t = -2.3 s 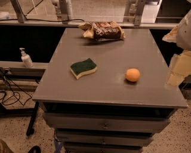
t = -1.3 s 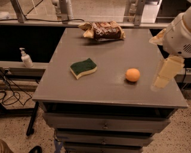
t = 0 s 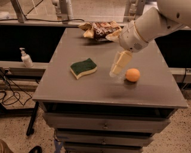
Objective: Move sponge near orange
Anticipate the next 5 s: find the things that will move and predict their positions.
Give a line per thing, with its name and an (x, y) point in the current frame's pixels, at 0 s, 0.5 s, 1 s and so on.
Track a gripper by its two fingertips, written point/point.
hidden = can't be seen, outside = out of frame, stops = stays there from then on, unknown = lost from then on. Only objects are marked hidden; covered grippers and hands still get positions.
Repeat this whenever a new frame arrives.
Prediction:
green and yellow sponge: (84, 68) (84, 68) (84, 68) (84, 68) (84, 68) (84, 68) (84, 69) (85, 67) (94, 62) (111, 54) (130, 51)
robot gripper: (106, 37)/(112, 75) (106, 36)/(112, 74) (101, 35)/(107, 71) (94, 38)/(101, 72) (88, 42)/(96, 73) (85, 49)/(93, 75) (85, 55)/(91, 74) (88, 57)/(91, 71) (96, 53)/(99, 66) (115, 46)/(116, 59) (135, 43)/(134, 56)

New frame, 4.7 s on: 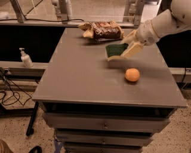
green and yellow sponge: (117, 52) (137, 51) (152, 54) (154, 62) (152, 68) (152, 68) (152, 68) (149, 69) (147, 70) stops
robot gripper: (121, 43)/(122, 56) (141, 43)/(140, 56) (157, 47)/(154, 60) (159, 55)/(157, 68) (158, 62)/(155, 75) (158, 62)/(155, 76) (158, 62)/(155, 76) (153, 62)/(153, 75) (151, 59)/(153, 76) (153, 56)/(155, 79) (159, 52)/(162, 81)

